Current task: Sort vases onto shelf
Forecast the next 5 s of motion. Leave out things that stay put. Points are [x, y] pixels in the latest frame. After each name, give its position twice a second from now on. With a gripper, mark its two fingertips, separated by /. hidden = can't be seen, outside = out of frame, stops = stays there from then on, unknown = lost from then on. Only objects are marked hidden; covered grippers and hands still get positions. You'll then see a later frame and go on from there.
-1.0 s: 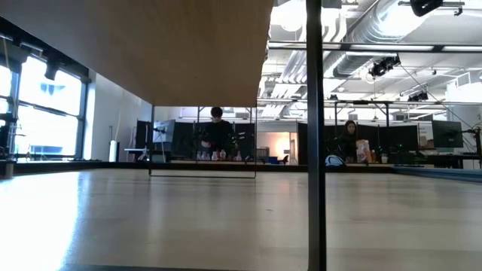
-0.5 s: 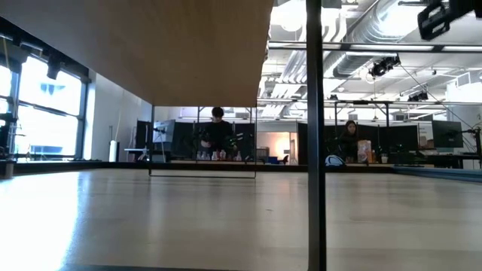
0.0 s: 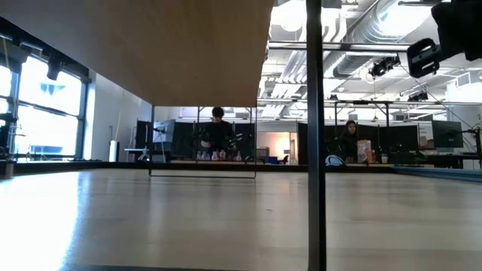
robot's left gripper: [110, 46]/[110, 46] [113, 44]/[113, 44] [124, 39]/[124, 39] [124, 34]/[124, 33] [122, 30]/[122, 30] [119, 36]/[119, 36] stops
robot's right gripper: [437, 10]/[437, 10] [421, 46]/[421, 46] stops

